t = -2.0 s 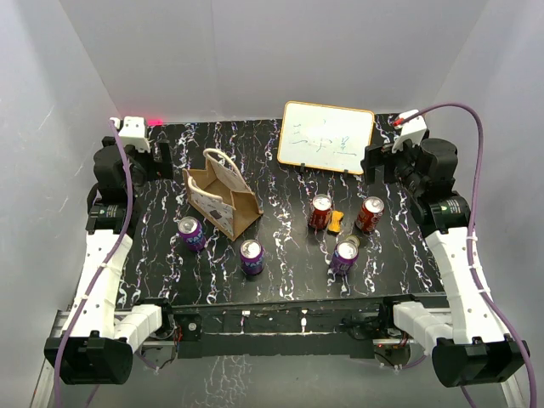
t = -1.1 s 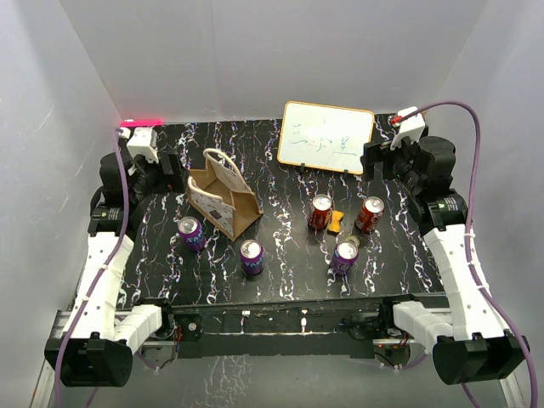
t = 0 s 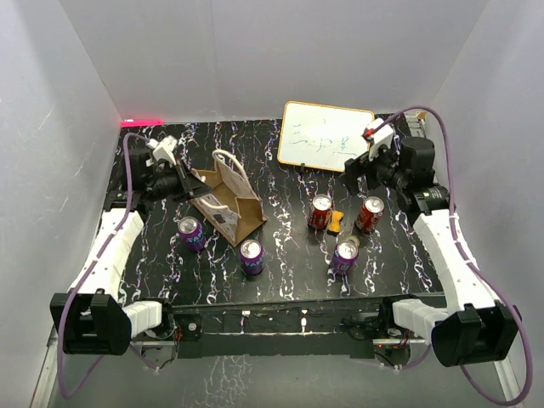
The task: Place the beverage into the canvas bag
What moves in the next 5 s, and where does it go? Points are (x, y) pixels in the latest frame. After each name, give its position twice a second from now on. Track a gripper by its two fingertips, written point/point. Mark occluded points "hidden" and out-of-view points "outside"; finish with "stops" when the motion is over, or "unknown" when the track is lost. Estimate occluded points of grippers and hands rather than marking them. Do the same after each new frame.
canvas bag with rope handles: (229, 201) (263, 202) (271, 208) (271, 208) (271, 208) (271, 208) (271, 208) (270, 209) stops
red soda can: (320, 212) (320, 212) (320, 212) (320, 212) (314, 193) (288, 175) (264, 187) (267, 179) (265, 181) (263, 184) (262, 188)
robot's left gripper: (211, 189)/(212, 189) (246, 188)/(246, 187) (245, 188)/(249, 187) (239, 189)/(248, 188) (240, 189)/(241, 189) (240, 189)/(241, 189) (241, 190)/(241, 190) (240, 189)/(241, 190) (238, 195)/(239, 195) stops
robot's right gripper: (339, 176)/(366, 159) (322, 216)/(340, 196) (313, 222)/(330, 202) (314, 213)/(329, 197) (315, 201)/(328, 186) (282, 178)/(290, 154) (257, 192)/(265, 170) (259, 180)/(271, 160) (252, 180)/(266, 162) (252, 184)/(265, 165) (254, 191)/(265, 172)

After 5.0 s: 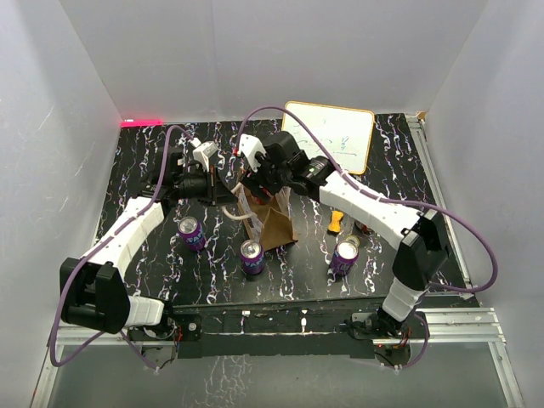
red soda can: (262, 188) (261, 191) (254, 194) (254, 194) (254, 195) (251, 194) stops
robot's left gripper: (237, 199)/(238, 199) (234, 203)/(235, 203) (233, 205)/(234, 205) (232, 209)/(233, 209) stops
robot's right gripper: (254, 191)/(265, 172) (252, 193)/(264, 175) (246, 191)/(260, 176) (248, 188)/(263, 175) (247, 191)/(262, 179) (243, 195)/(257, 182) (239, 196)/(253, 183) (237, 196)/(255, 176) (239, 190)/(256, 168) (236, 193)/(248, 166) (239, 206)/(246, 177)

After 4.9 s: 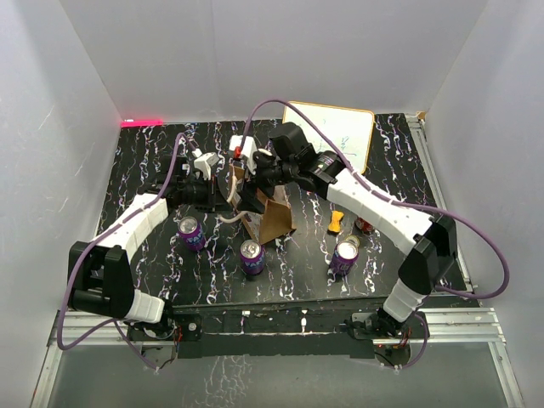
red soda can: (369, 214) (369, 214) (369, 214) (369, 214) (370, 215) (369, 217) (348, 182) (297, 167) (270, 178) (267, 183) (268, 182)
robot's right gripper: (237, 207)/(243, 178) (311, 178)/(333, 153) (364, 187)/(396, 179) (361, 203)/(390, 196) (360, 211)/(385, 205) (362, 213)/(382, 207) (359, 179)/(379, 170) (298, 164)/(311, 145) (249, 197)/(257, 174) (254, 183)/(265, 162) (262, 181)/(274, 161)

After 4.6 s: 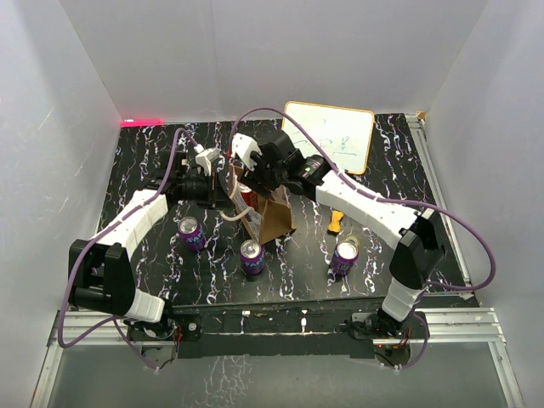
robot's right gripper: (256, 184)/(267, 164) (262, 179)/(275, 160) (259, 186)/(272, 169) (260, 179)/(276, 166) (257, 172)/(274, 160) (256, 172)/(273, 162) (259, 170)/(277, 160) (260, 174)/(278, 166) (260, 174)/(278, 167) (260, 174)/(279, 165) (259, 172)/(279, 162)

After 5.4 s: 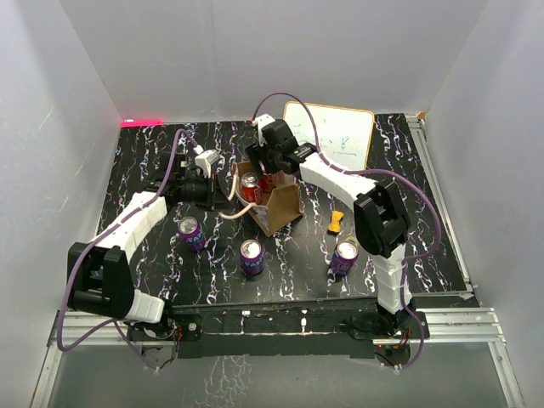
robot's right gripper: (257, 170)/(277, 160) (254, 170)/(272, 158) (249, 171)/(267, 159) (242, 174)/(258, 165) (232, 171)/(247, 164) (237, 156)/(253, 145) (285, 189)/(301, 167) (327, 236)/(341, 209) (336, 255)/(348, 228) (341, 264)/(350, 239) (343, 264)/(350, 243)

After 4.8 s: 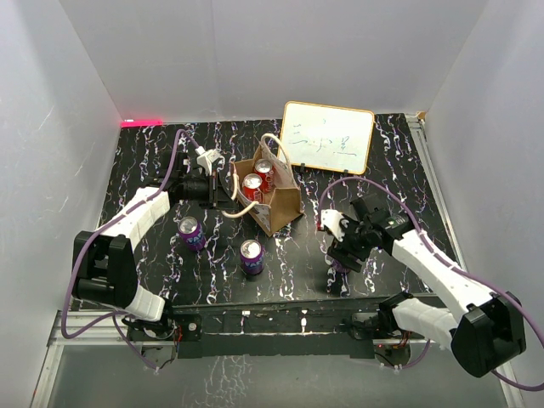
purple soda can: (343, 258) (341, 253) (301, 197) (274, 178) (274, 177) (282, 180) (279, 178) (277, 180) (274, 182) stops
robot's right gripper: (343, 265)/(350, 244) (340, 259)/(348, 239) (306, 204)/(315, 182) (259, 182)/(269, 161) (270, 180)/(282, 160) (283, 191)/(295, 172) (276, 184)/(288, 167) (276, 187)/(288, 170) (273, 191)/(286, 174) (271, 195)/(284, 179) (272, 195)/(284, 179)

